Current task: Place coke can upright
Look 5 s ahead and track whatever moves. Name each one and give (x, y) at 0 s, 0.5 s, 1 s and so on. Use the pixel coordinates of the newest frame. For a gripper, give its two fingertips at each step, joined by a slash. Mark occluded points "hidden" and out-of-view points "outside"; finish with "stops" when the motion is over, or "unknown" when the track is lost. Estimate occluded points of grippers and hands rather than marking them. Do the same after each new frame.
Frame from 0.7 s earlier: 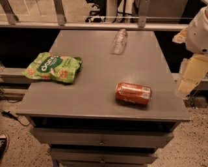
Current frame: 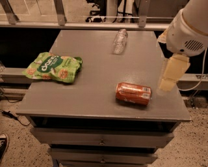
red coke can: (134, 94) (134, 94) (134, 94) (134, 94) (134, 94) (134, 94) (135, 88) (133, 75) (128, 64) (125, 57) (124, 56)
robot gripper: (162, 93)/(159, 40) (142, 99)/(144, 53) (123, 106)/(129, 66) (120, 110)/(127, 72) (118, 110)/(125, 75) (121, 105)/(126, 84) (122, 95)/(126, 80) (120, 81)/(124, 67) (116, 68)/(120, 52) (115, 60)/(120, 43) (115, 59)/(121, 40)

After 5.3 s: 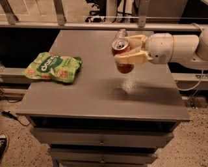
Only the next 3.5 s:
red coke can: (123, 56) (124, 56) (124, 61) (123, 67) (123, 70) (125, 72) stops
robot gripper: (116, 58)/(122, 40) (117, 59)/(123, 40) (118, 63)/(123, 46) (118, 68)/(123, 52) (118, 72)/(123, 56) (119, 76)/(123, 57) (128, 83)/(129, 55) (136, 88)/(135, 53)

